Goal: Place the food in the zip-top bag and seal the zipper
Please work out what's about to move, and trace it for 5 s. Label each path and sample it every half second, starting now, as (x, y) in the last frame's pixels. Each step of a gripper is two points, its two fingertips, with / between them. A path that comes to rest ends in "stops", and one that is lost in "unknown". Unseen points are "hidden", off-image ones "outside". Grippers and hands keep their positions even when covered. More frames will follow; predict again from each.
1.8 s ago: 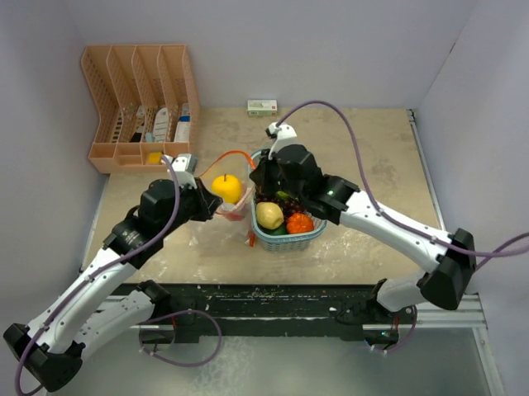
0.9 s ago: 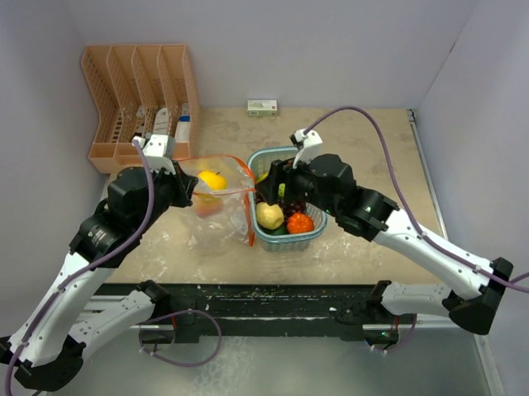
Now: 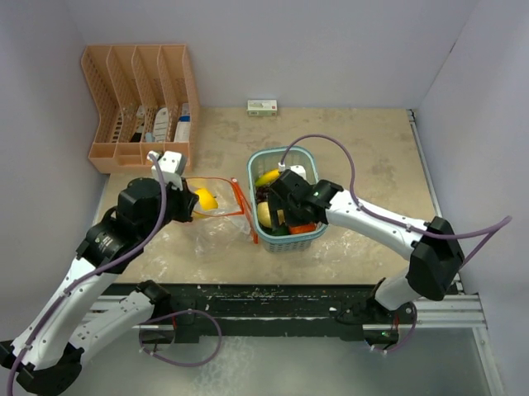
clear zip-top bag with orange zipper: (212, 204) (212, 204) (213, 205) (213, 205) (213, 205) (215, 205) (218, 204) (220, 207) (221, 213) (220, 208) (220, 208)
bright yellow apple: (203, 201) (203, 201) (205, 202) (207, 203) (207, 203) (210, 202) (217, 206) (223, 211) (226, 214) (224, 207) (224, 205)
orange-pink peach: hidden hidden hidden hidden hidden hidden (202, 215) (205, 222) (212, 234) (209, 226) (210, 226)
pale yellow pear: (269, 215) (265, 203) (266, 206) (267, 207) (268, 207) (268, 187) (245, 185) (233, 192) (237, 193) (247, 200) (239, 210)
small orange pumpkin: (302, 225) (298, 230) (298, 233) stops
robot's left gripper: (197, 196)/(197, 196) (196, 196)/(196, 196) (199, 196)/(199, 196) (200, 197)/(200, 197) (199, 197)/(199, 197) (201, 196)/(201, 196) (216, 193)/(216, 193) (220, 193)/(220, 193) (226, 197)/(226, 197) stops
robot's right gripper: (278, 224)/(308, 218) (287, 223)/(299, 221) (279, 194)/(301, 191) (256, 206)/(284, 198) (256, 214)/(280, 207) (260, 198)/(282, 191) (235, 200)/(247, 183) (222, 200)/(239, 188) (227, 194)/(248, 184) (246, 207)/(264, 191) (227, 233)/(234, 209)

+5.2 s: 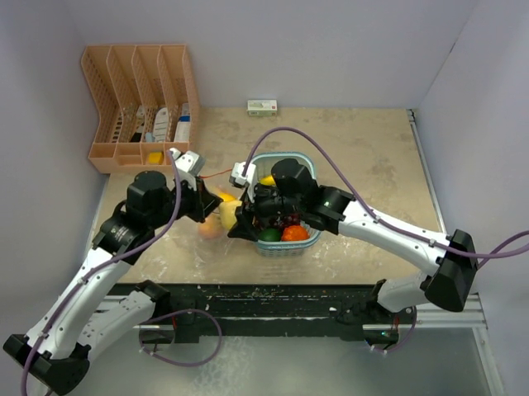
clear zip-top bag with orange zipper: (220, 208) (221, 211) (222, 213) (222, 215) (222, 216) (222, 218) (222, 219) (222, 221) (220, 199) (217, 176) (211, 168)
crumpled empty zip-top bag: (212, 232) (212, 232) (213, 233) (213, 234) (213, 235) (212, 237) (211, 239) (211, 241) (208, 240) stops
bright yellow apple: (225, 205) (224, 208) (225, 210) (226, 212) (226, 215) (226, 220) (226, 224) (226, 228) (229, 203) (232, 176) (212, 157)
orange-pink peach: (210, 226) (211, 228) (212, 230) (212, 233) (211, 235) (211, 239) (211, 242) (211, 246) hidden hidden hidden
pale yellow pear: (232, 215) (233, 218) (234, 215) (235, 211) (235, 208) (235, 208) (235, 207) (235, 206) (228, 192) (221, 176) (209, 178)
robot's left gripper: (223, 200)/(223, 200) (223, 210)/(223, 210) (226, 217)/(226, 217) (228, 217)/(228, 217) (225, 216)/(225, 216) (224, 215)/(224, 215) (230, 220)/(230, 220) (230, 217)/(230, 217) (230, 217)/(230, 217) (206, 193)/(206, 193) (200, 196)/(200, 196)
robot's right gripper: (229, 232)/(235, 209) (232, 235)/(236, 213) (238, 220)/(243, 198) (238, 233)/(241, 210) (226, 214)/(235, 194) (225, 214)/(241, 190) (236, 197)/(257, 174) (248, 199)/(268, 187) (241, 200)/(250, 194) (243, 178)/(243, 178) (228, 156)/(229, 156)

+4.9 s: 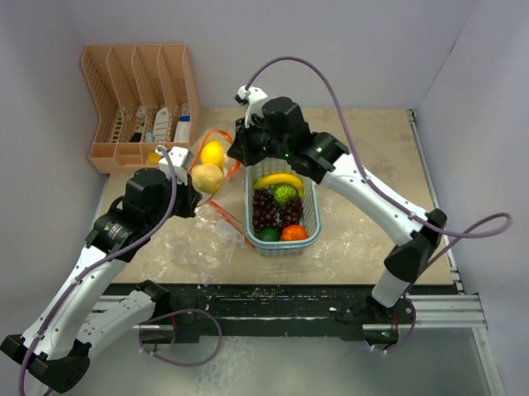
clear zip-top bag with orange zipper: (211, 167) (214, 172) (217, 179) (212, 193) (208, 207) (207, 207) (207, 207) (209, 207) (214, 205) (219, 204) (215, 201)
bright yellow apple: (212, 155) (207, 170) (201, 185) (195, 200) (189, 216) (188, 216) (188, 216) (190, 215) (195, 213) (200, 212) (195, 211)
orange-pink peach: hidden hidden (226, 203) (210, 213) (193, 222) (193, 223) (193, 223) (196, 222) (203, 221) (208, 221) (214, 226)
pale yellow pear: (207, 178) (219, 179) (226, 183) (218, 198) (209, 212) (208, 213) (208, 213) (211, 212) (217, 211) (222, 211) (225, 209)
small orange pumpkin: (295, 235) (295, 235) (295, 235) (295, 235) (295, 235) (295, 235) (294, 233) (284, 218) (259, 204) (232, 201) (229, 181)
robot's left gripper: (201, 195)/(201, 195) (198, 173)/(198, 173) (197, 183)/(197, 183) (200, 191)/(200, 191) (199, 191)/(199, 191) (199, 191)/(199, 191) (198, 190)/(198, 190) (200, 191)/(200, 191) (207, 190)/(207, 190) (210, 189)/(210, 189) (214, 193)/(214, 193)
robot's right gripper: (230, 152)/(230, 151) (231, 164)/(232, 164) (234, 169)/(249, 161) (261, 195)/(288, 182) (274, 225)/(300, 214) (279, 237)/(302, 226) (283, 239)/(301, 230) (273, 208)/(293, 200) (238, 189)/(251, 177) (219, 195)/(231, 184) (217, 173)/(235, 166)

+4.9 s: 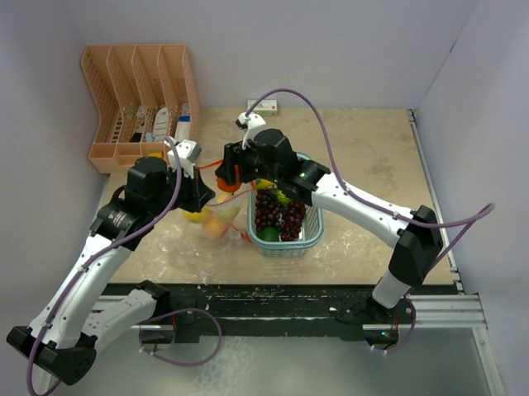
clear zip-top bag with orange zipper: (215, 201) (214, 201) (213, 201) (215, 189) (217, 175) (217, 187) (204, 190) (207, 193) stops
crumpled empty zip-top bag: (201, 243) (201, 243) (201, 243) (200, 243) (199, 242) (198, 243) (186, 255) stops
bright yellow apple: (195, 211) (193, 209) (190, 207) (197, 197) (206, 184) (208, 198) (187, 195) (189, 198) stops
orange-pink peach: (214, 226) (212, 225) (209, 224) (215, 211) (222, 195) (223, 209) (198, 204) (201, 206) stops
pale yellow pear: (226, 209) (224, 209) (223, 210) (225, 198) (229, 184) (229, 196) (205, 197) (209, 200) stops
small orange pumpkin: (229, 181) (227, 183) (226, 185) (215, 181) (202, 175) (206, 187) (187, 187) (190, 187) stops
robot's left gripper: (214, 193)/(214, 193) (217, 195)/(217, 195) (214, 190)/(214, 190) (212, 188)/(212, 188) (206, 193)/(206, 193) (201, 187)/(201, 187) (193, 180)/(193, 180) stops
robot's right gripper: (217, 172)/(235, 165) (209, 181)/(235, 168) (238, 187)/(265, 176) (246, 189)/(247, 189) (237, 145)/(238, 145) (233, 170)/(252, 161) (262, 187)/(291, 177) (261, 213)/(282, 206) (263, 233)/(282, 226) (257, 236)/(270, 231) (266, 219)/(267, 219)

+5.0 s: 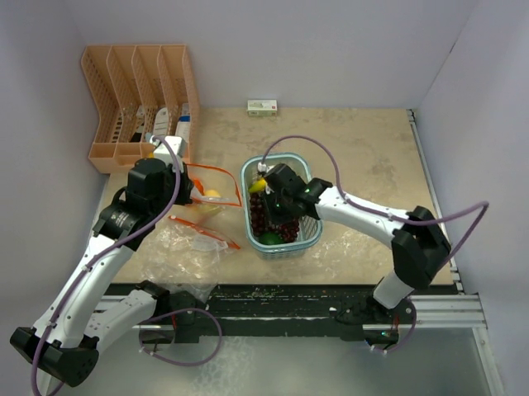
orange-pink peach: (202, 207) (202, 207) (202, 207) (202, 207) (202, 207) (202, 208) (205, 209) (207, 214) (209, 221) (210, 224) (208, 213)
pale yellow pear: (210, 201) (210, 201) (210, 201) (210, 200) (209, 201) (210, 202) (214, 204) (218, 206) (222, 208) (225, 209) (223, 201)
small orange pumpkin: (192, 189) (192, 189) (191, 188) (191, 188) (190, 188) (191, 189) (195, 191) (197, 194) (198, 199) (198, 201) (195, 193)
dark green avocado: (270, 239) (269, 239) (269, 239) (270, 239) (271, 237) (269, 223) (243, 188) hidden hidden hidden (228, 178)
robot's left gripper: (192, 182)/(192, 182) (192, 182)/(192, 182) (192, 182)/(192, 182) (191, 181)/(191, 181) (191, 182)/(191, 182) (191, 182)/(191, 182) (197, 184)/(197, 184) (202, 184)/(202, 184) (208, 190)/(208, 190) (211, 184)/(211, 184) (211, 180)/(211, 180)
robot's right gripper: (267, 224)/(268, 224) (263, 208)/(279, 203) (266, 236)/(285, 227) (262, 250)/(280, 241) (261, 251)/(278, 243) (254, 219)/(272, 210) (236, 194)/(251, 182) (205, 201)/(218, 190) (215, 180)/(234, 171) (209, 187)/(234, 175) (225, 186)/(253, 171)

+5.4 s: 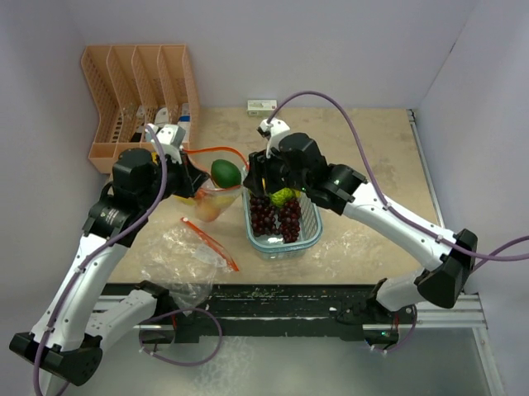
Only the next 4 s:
clear zip-top bag with orange zipper: (210, 184) (208, 186) (207, 188) (209, 188) (209, 188) (213, 186) (218, 185) (240, 181) (260, 184)
bright yellow apple: (188, 194) (186, 200) (185, 205) (185, 203) (186, 203) (193, 202) (203, 201) (236, 201) (262, 205)
orange-pink peach: (207, 210) (208, 215) (209, 218) (208, 218) (210, 218) (218, 217) (229, 217) (263, 211) (291, 212)
pale yellow pear: (222, 197) (222, 198) (222, 199) (222, 200) (224, 200) (229, 200) (236, 200) (261, 194) (276, 194)
small orange pumpkin: (194, 190) (195, 193) (195, 195) (194, 195) (194, 195) (199, 193) (205, 192) (226, 194) (235, 196)
dark green avocado: (226, 173) (222, 173) (219, 173) (221, 173) (223, 172) (225, 171) (228, 171) (244, 168) (248, 173)
robot's left gripper: (208, 174)/(208, 174) (208, 174)/(208, 174) (207, 175)/(207, 175) (204, 171)/(204, 171) (206, 172)/(206, 172) (205, 174)/(205, 174) (198, 167)/(206, 170) (189, 147)/(216, 159) (173, 150)/(204, 168)
robot's right gripper: (245, 182)/(261, 174) (239, 183)/(252, 176) (236, 182)/(248, 175) (241, 188)/(253, 171) (238, 191)/(247, 171) (243, 183)/(245, 180) (249, 173)/(249, 173) (269, 160)/(270, 160) (279, 151)/(280, 151)

